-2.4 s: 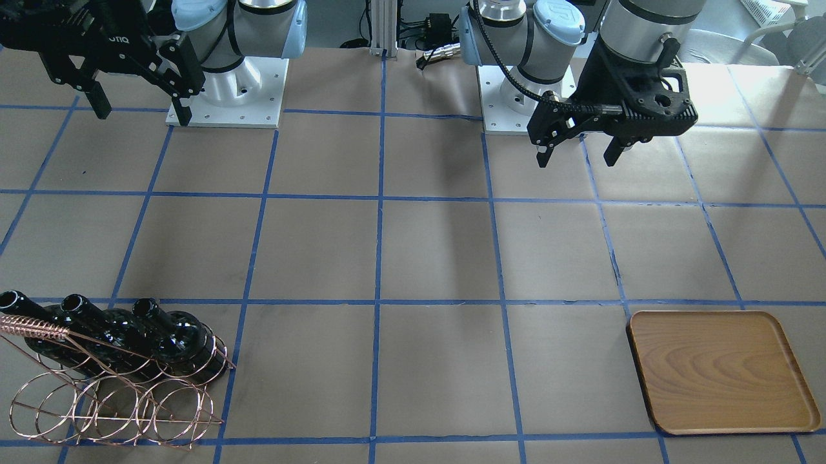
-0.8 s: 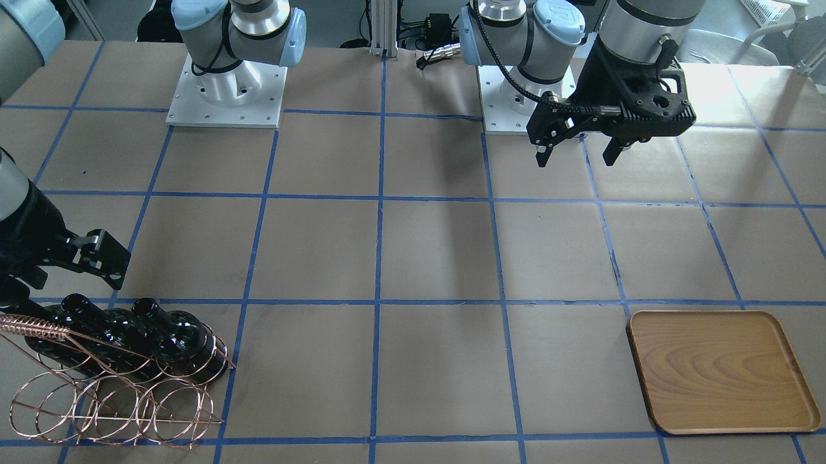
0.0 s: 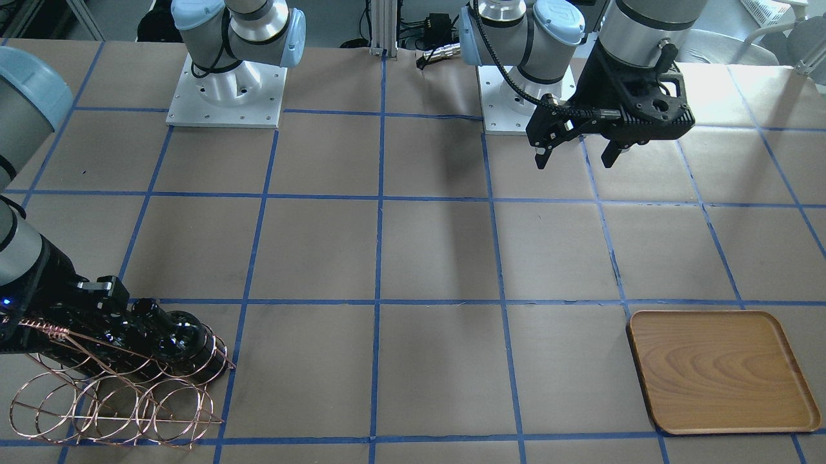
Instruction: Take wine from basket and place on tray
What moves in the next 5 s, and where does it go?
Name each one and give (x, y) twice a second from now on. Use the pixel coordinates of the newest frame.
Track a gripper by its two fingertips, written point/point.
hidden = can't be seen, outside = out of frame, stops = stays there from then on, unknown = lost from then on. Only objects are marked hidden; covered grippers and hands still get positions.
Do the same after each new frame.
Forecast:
dark wine bottle: (117, 336) (117, 336) (106, 327) (129, 301) (197, 263) (265, 224) (315, 224) (364, 225) (413, 225) (425, 221) (430, 220)
robot's left gripper: (603, 164)/(542, 166) (604, 165)/(543, 166) (606, 164)/(545, 166) (605, 164)/(544, 166) (605, 164)/(544, 166) (622, 167)/(560, 166) (632, 168)/(569, 167) stops
robot's right gripper: (113, 314)/(59, 315) (105, 323)/(72, 324) (90, 320)/(64, 321) (54, 262)/(24, 262) (124, 189)/(99, 188) (257, 197)/(235, 193) (354, 213)/(335, 208) (404, 202)/(387, 196) (423, 201)/(406, 196) (432, 196)/(415, 190) (438, 192)/(421, 187)

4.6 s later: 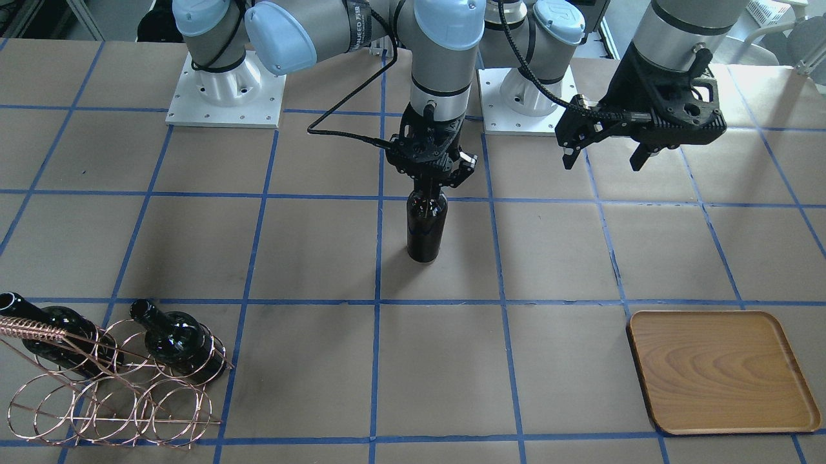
robot's left gripper: (631, 167)/(569, 166) (631, 168)/(568, 167) (632, 167)/(570, 166) (637, 166)/(575, 166) (633, 169)/(571, 168) (576, 169)/(515, 166) (504, 169)/(445, 162) (476, 179)/(422, 169) (470, 186)/(422, 178) (464, 186)/(421, 179) (458, 185)/(424, 178)
robot's right gripper: (434, 195)/(416, 189) (439, 192)/(422, 186) (442, 194)/(424, 188) (461, 189)/(411, 175) (405, 167)/(348, 156) (284, 143)/(217, 137) (224, 119)/(153, 114) (234, 116)/(165, 116) stops

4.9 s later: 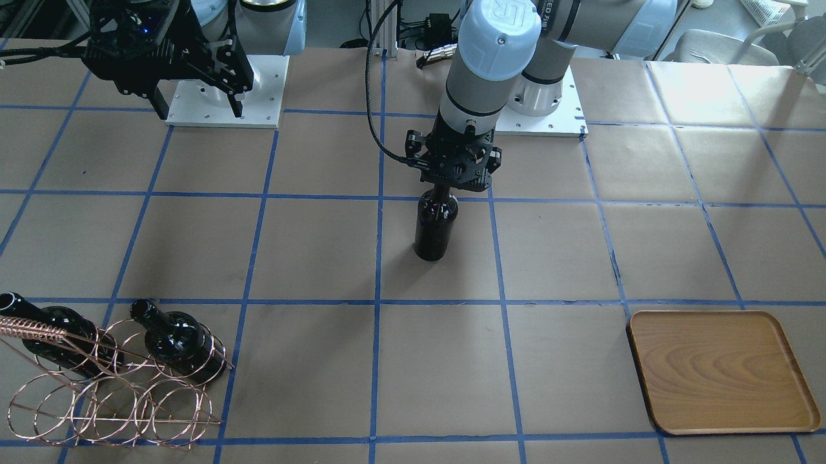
dark wine bottle: (436, 219) (467, 231) (498, 242) (538, 256) (612, 278) (687, 300) (738, 320) (752, 335) (754, 341) (756, 348) (757, 351)
robot's left gripper: (459, 185)/(424, 178) (450, 185)/(432, 181) (476, 186)/(456, 183) (573, 219)/(551, 217) (701, 252)/(679, 250) (766, 266)/(744, 263) (802, 282)/(780, 279) (811, 298)/(789, 295) (817, 306)/(796, 303) (812, 314)/(790, 311) outside/(782, 299)

